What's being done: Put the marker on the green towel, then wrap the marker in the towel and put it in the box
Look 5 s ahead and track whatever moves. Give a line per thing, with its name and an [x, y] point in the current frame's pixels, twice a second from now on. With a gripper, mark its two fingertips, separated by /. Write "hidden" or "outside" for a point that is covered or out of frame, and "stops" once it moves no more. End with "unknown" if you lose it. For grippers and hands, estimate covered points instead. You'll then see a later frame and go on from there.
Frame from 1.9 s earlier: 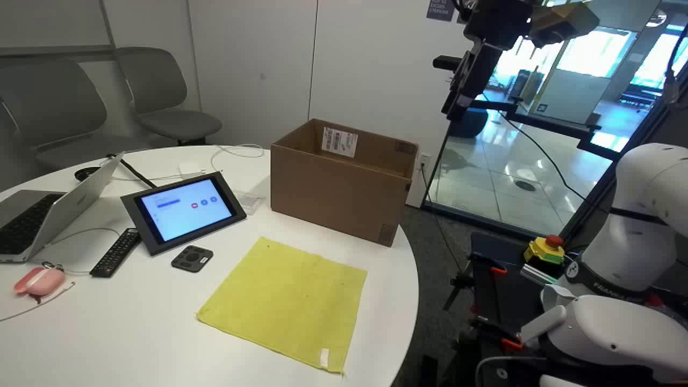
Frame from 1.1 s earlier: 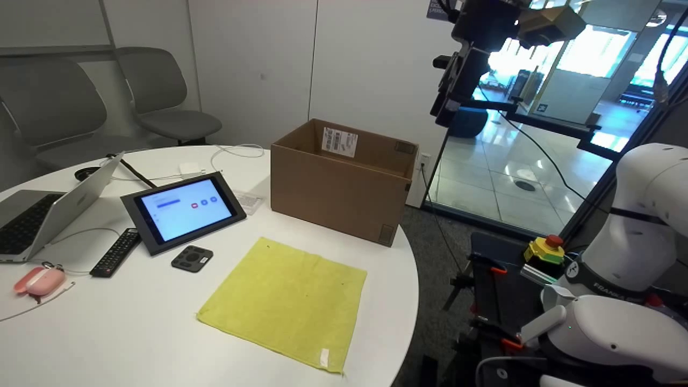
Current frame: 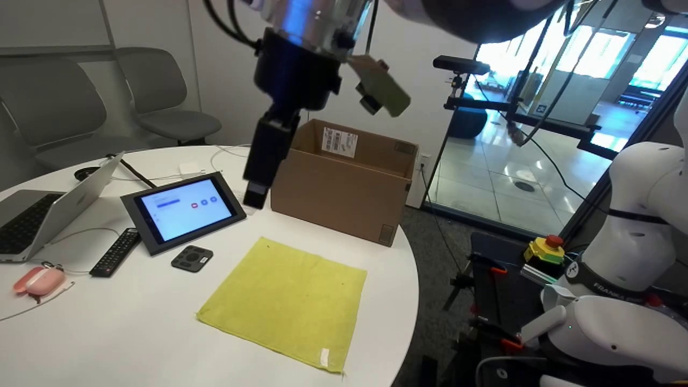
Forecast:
gripper: [268, 166]/[253, 201] [203, 261]/[176, 322] [197, 331]/outside [204, 350]/outside [211, 375]/outside [216, 384]/outside [211, 386]/outside [225, 381]/outside outside outside outside

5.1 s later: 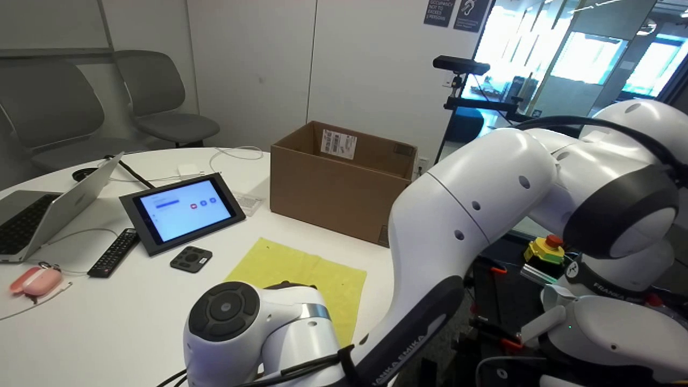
green and white marker: hidden hidden hidden hidden hidden hidden [224, 329] [268, 302] [295, 289] [300, 288] [301, 291]
gripper: outside outside outside outside outside [210, 368]/[204, 376] [232, 321]/[227, 327] [275, 300]/[270, 305] [298, 288]/[294, 292] [306, 286]/[302, 291] [308, 288]/[304, 293]

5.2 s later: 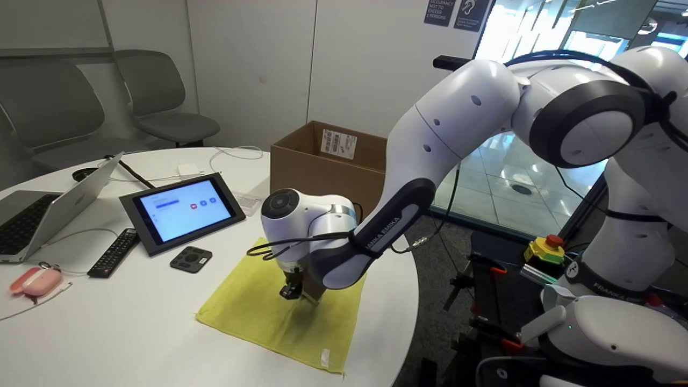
gripper: [308, 288]/[304, 292] [309, 278]/[294, 297] [312, 264]/[290, 287] [338, 261]/[315, 279] [357, 270]/[334, 286] [367, 274]/[343, 287] [365, 266]/[342, 278] [364, 265]/[343, 278] [358, 270]/[338, 283] [345, 277]/[337, 283] [337, 279]/[336, 280]

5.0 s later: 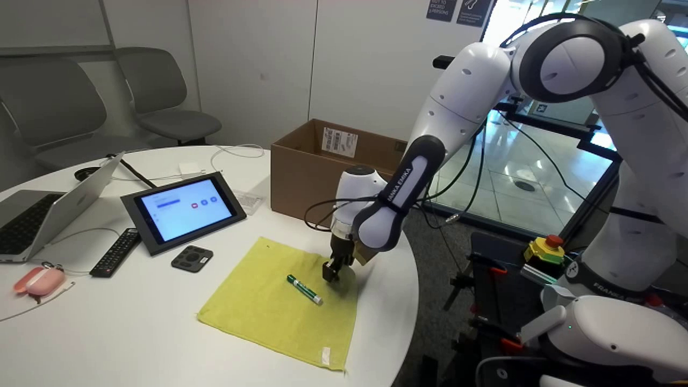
yellow-green towel: [287, 303] [284, 304] [278, 307] [273, 324] [272, 341] stops
gripper: [337, 279]/[336, 280] [329, 278]/[328, 279] [303, 279]/[302, 280] [284, 332]/[284, 334] [311, 350]/[312, 352] [293, 342]/[302, 365] [268, 333]/[279, 378] [285, 331]/[296, 372] [316, 329]/[341, 360] [332, 325]/[365, 343] [336, 330]/[372, 340]

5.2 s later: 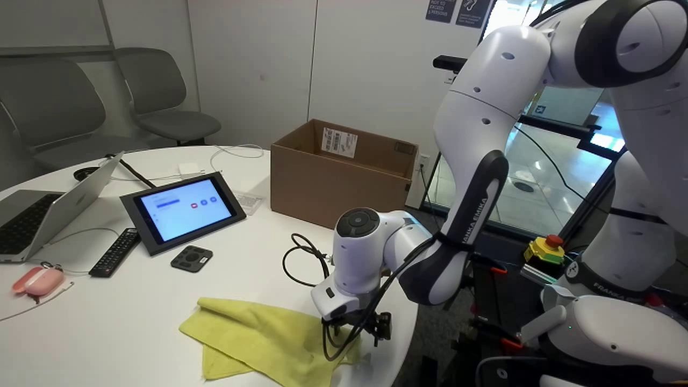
gripper: [338, 333]/[374, 342] [338, 339]/[374, 348] [338, 342]/[361, 349] [345, 341]/[346, 342] [349, 328]/[350, 329] [347, 309]/[348, 309] [327, 309]/[329, 310] [304, 319]/[305, 320] [290, 344]/[291, 345] [277, 343]/[278, 345] [264, 333]/[264, 352]

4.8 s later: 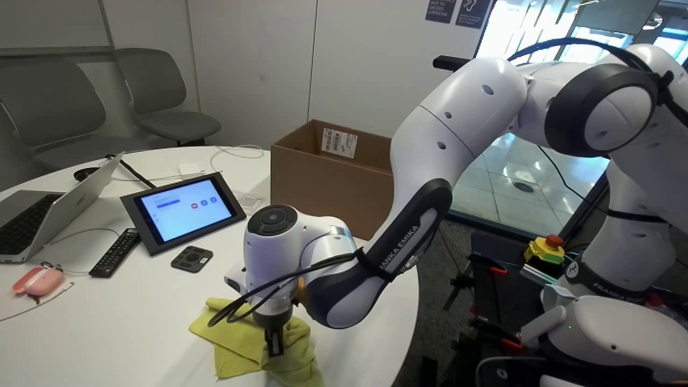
yellow-green towel: [260, 345] [260, 345] [260, 345] [260, 345] [260, 345] [260, 345] [260, 344] [261, 341] [257, 325] [253, 308] [246, 306]
gripper: [272, 341]/[273, 350] [249, 322]/[246, 355] [241, 315]/[227, 357] [243, 301]/[224, 337] [240, 287]/[218, 319] [239, 291]/[222, 314] [241, 299]/[228, 315] [234, 306]/[233, 308] [243, 284]/[242, 285] [252, 263]/[252, 263] [229, 266]/[228, 266]

